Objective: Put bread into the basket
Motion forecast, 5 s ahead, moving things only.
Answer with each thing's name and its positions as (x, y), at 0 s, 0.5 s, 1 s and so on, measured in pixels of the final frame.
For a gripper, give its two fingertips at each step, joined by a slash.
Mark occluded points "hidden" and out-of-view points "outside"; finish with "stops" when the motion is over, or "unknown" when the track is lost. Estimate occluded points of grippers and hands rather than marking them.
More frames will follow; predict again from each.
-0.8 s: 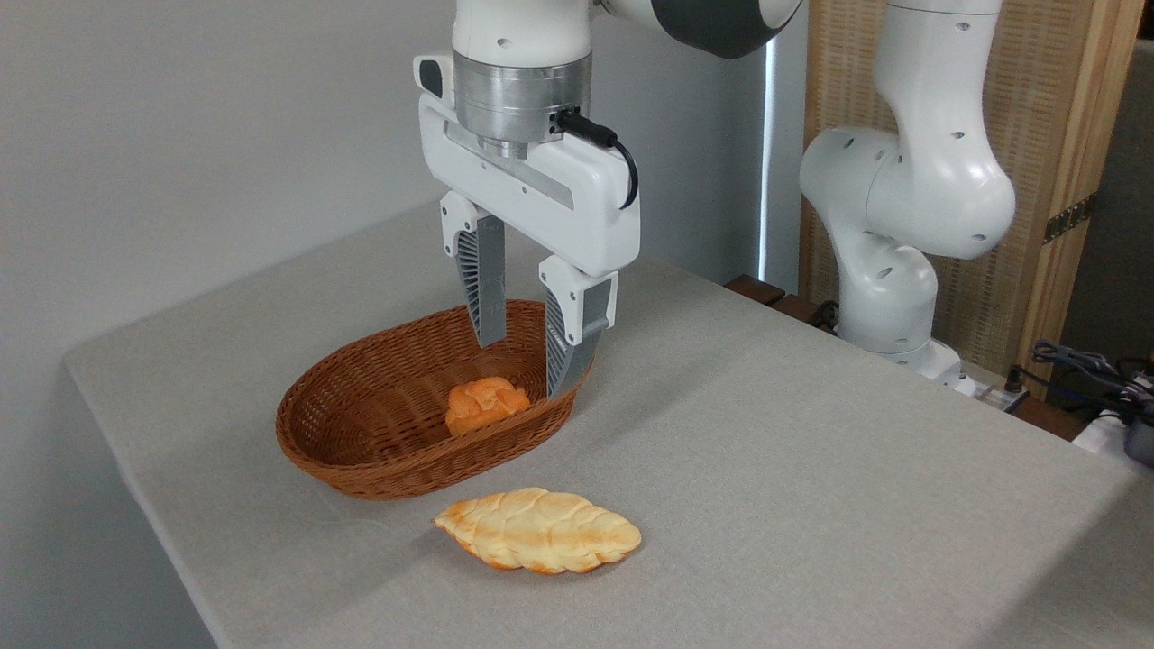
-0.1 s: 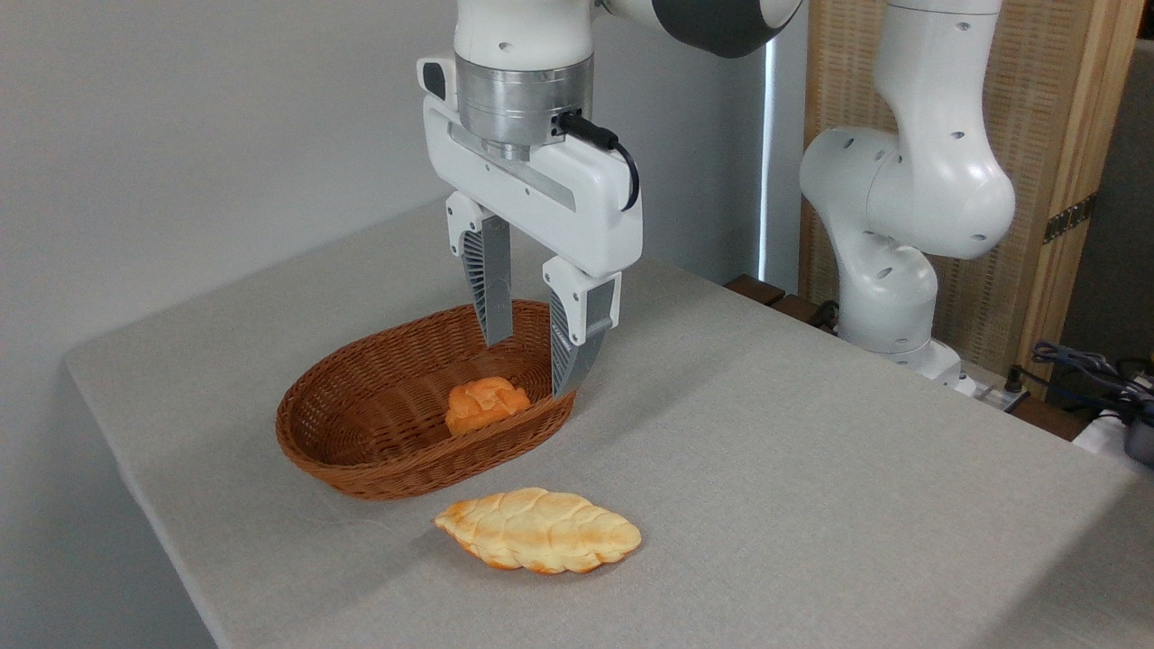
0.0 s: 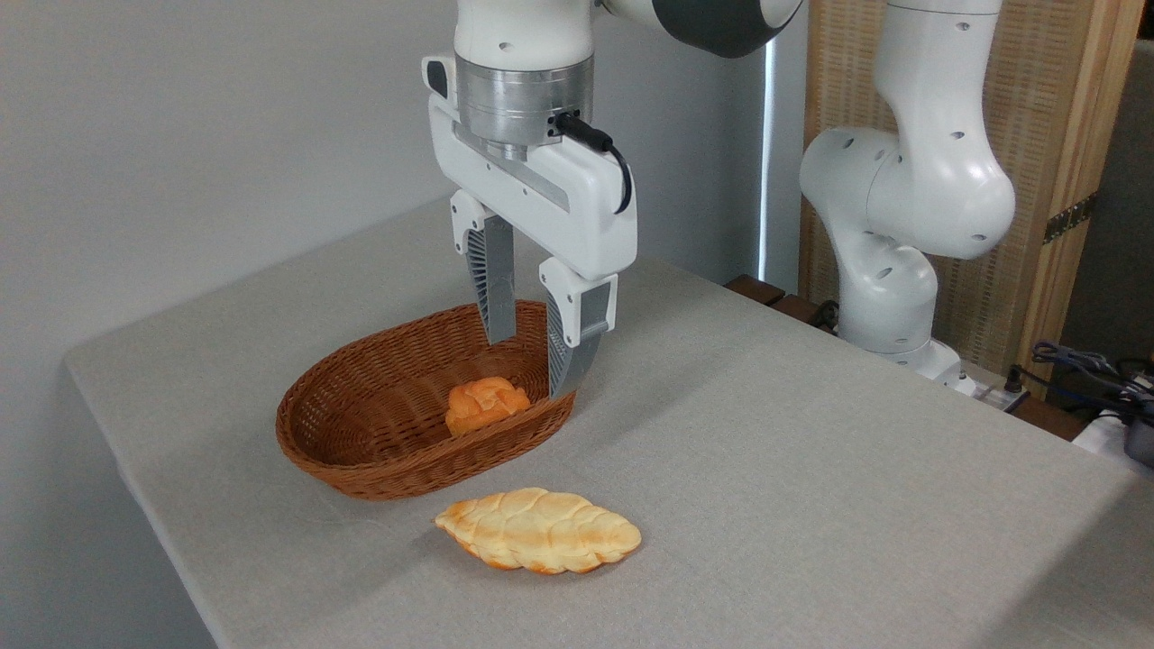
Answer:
long pale yellow bread: (537, 530) (537, 530) (537, 530) (537, 530) (537, 530) (537, 530) (533, 529) (516, 505) (468, 438) (414, 371) (412, 398)
white gripper with gray fingers: (501, 341)/(561, 397) (557, 373)/(561, 436) (539, 449)/(528, 521) (542, 481)/(523, 554) (547, 494)/(527, 572) (551, 494)/(525, 575) (545, 493)/(522, 566) (523, 471)/(512, 531) (468, 409)/(481, 457) (404, 348)/(438, 389) (388, 333)/(437, 384)

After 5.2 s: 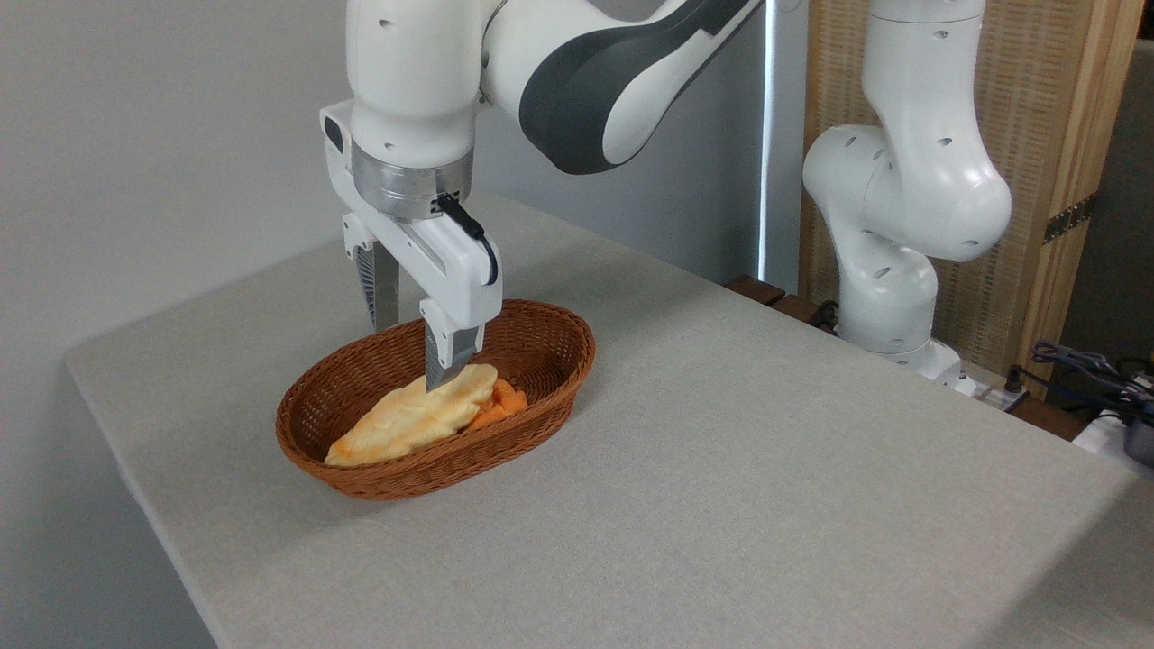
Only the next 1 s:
white gripper with gray fingers: (384, 330)/(440, 386) (418, 361)/(483, 416) (433, 377)/(503, 427)

